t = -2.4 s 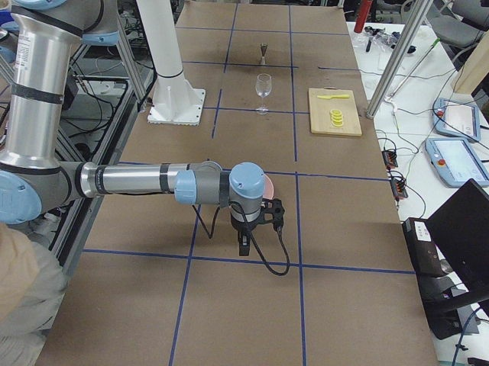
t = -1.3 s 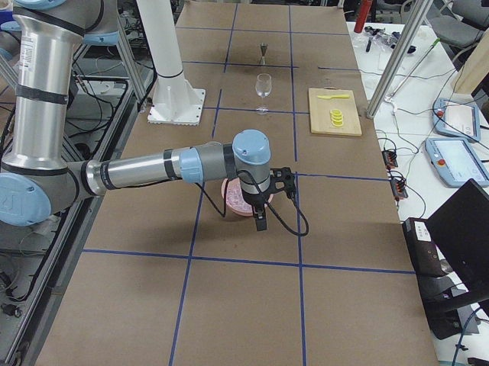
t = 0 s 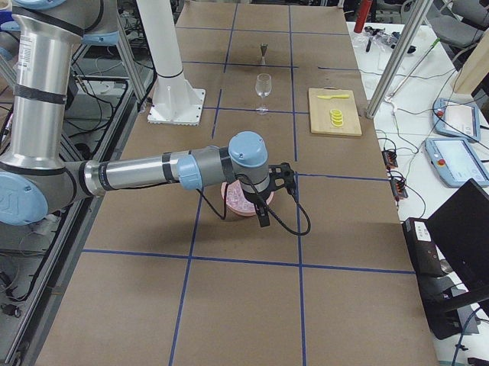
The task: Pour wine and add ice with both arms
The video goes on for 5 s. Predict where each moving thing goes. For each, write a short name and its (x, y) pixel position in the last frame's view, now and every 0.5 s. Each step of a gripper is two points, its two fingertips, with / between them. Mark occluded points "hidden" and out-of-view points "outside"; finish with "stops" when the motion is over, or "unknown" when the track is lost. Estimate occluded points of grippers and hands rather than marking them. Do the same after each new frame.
robot's left gripper: outside/(278, 1) (279, 15)/(273, 21) (271, 27)/(268, 34) (267, 38)/(265, 45) (265, 45)/(263, 53) (264, 52)/(262, 60) (264, 53)/(262, 60) (264, 55)/(263, 60) stops

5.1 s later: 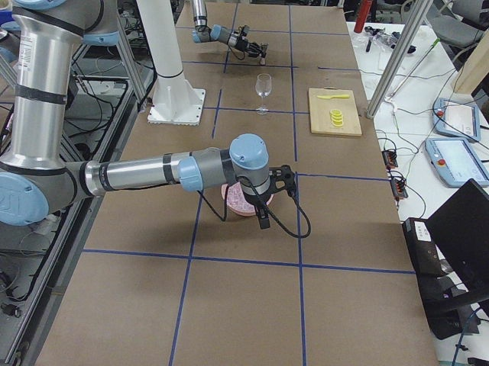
steel jigger: (264, 54) (264, 51) (264, 49) (267, 51) (269, 52) (271, 53) (272, 55) (273, 57) (273, 58) (272, 60) (271, 62)
robot's left gripper: (264, 58)/(264, 59) (265, 56)/(264, 58) (264, 53)/(263, 55) (268, 52)/(267, 54) (271, 56)/(269, 58) (272, 58)/(270, 60) (273, 57)/(270, 60) (275, 63)/(272, 65) (275, 66)/(273, 69) (276, 65)/(274, 68) (273, 68)/(271, 72)

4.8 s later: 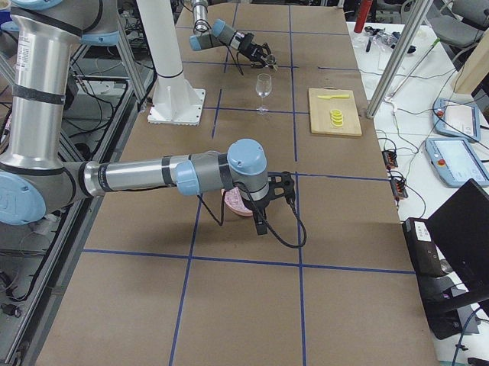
steel jigger: (272, 62) (269, 63) (268, 63) (268, 62) (268, 61) (269, 59) (270, 58) (270, 58) (271, 57) (272, 54) (272, 49)
robot's left gripper: (274, 67)/(272, 71) (271, 67)/(269, 71) (270, 66)/(269, 70) (271, 65)/(269, 68) (271, 64)/(270, 68) (273, 61)/(271, 64) (273, 59)/(272, 63) (273, 59)/(272, 63) (274, 59)/(273, 63) (275, 62)/(273, 66) (280, 54)/(278, 58)

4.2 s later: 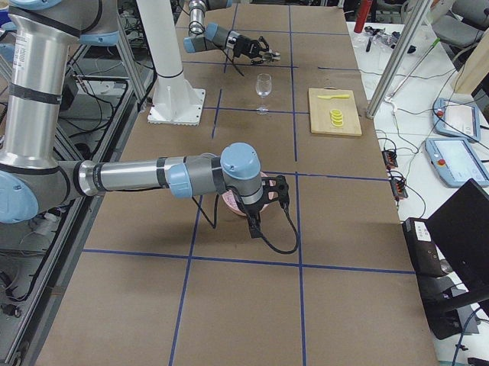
steel jigger: (271, 56) (272, 51) (273, 46) (274, 42) (273, 42) (270, 47) (266, 51) (264, 53) stops
robot's left gripper: (275, 59)/(273, 63) (278, 60)/(276, 63) (278, 51)/(277, 54) (274, 47)/(273, 49) (272, 52)/(271, 53) (266, 58)/(266, 59) (266, 57)/(265, 59) (264, 59)/(263, 61) (265, 54)/(262, 60) (268, 43)/(265, 49) (270, 38)/(266, 44)

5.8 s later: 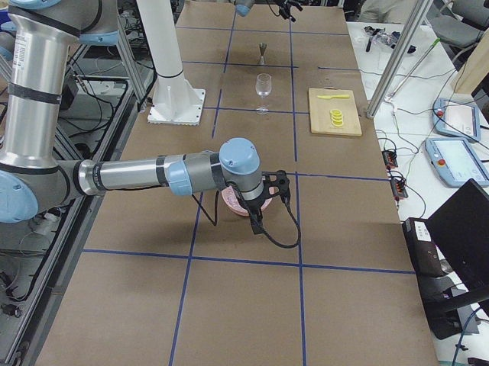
clear ice cube: hidden hidden hidden hidden (251, 197) (251, 197) (251, 197) (251, 197) (250, 196) (248, 194) (251, 181)
robot's left gripper: (300, 14)/(293, 25) outside/(295, 5) outside/(278, 3) outside/(267, 2) outside/(268, 0) outside stops
robot's right gripper: (256, 203)/(260, 229) (256, 204)/(259, 230) (255, 205)/(259, 231) (257, 201)/(262, 226) (260, 176)/(264, 200) (256, 163)/(259, 184) (254, 173)/(256, 189) (251, 183)/(253, 197) (247, 185)/(250, 197) (247, 188)/(249, 195) (250, 180)/(251, 184)

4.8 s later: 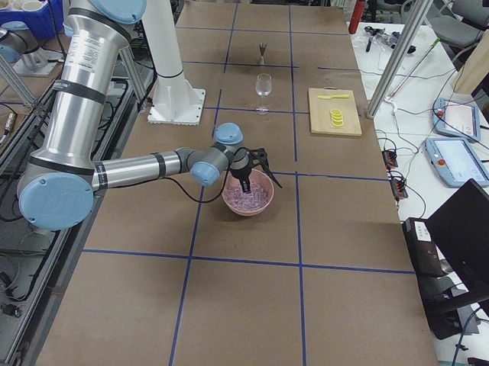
clear ice cube: (248, 193) (257, 161) (264, 120) (267, 92) (265, 86) (264, 79) (263, 77) (263, 85) (264, 91) stops
robot's right gripper: (248, 186)/(250, 190) (254, 160)/(255, 165) (265, 114)/(266, 118) (267, 81)/(267, 84) (268, 70)/(267, 73) (266, 73)/(266, 75) (263, 74)/(263, 78) (261, 67)/(261, 78) (275, 82)/(279, 95) (281, 138)/(291, 154) (270, 199)/(281, 222)

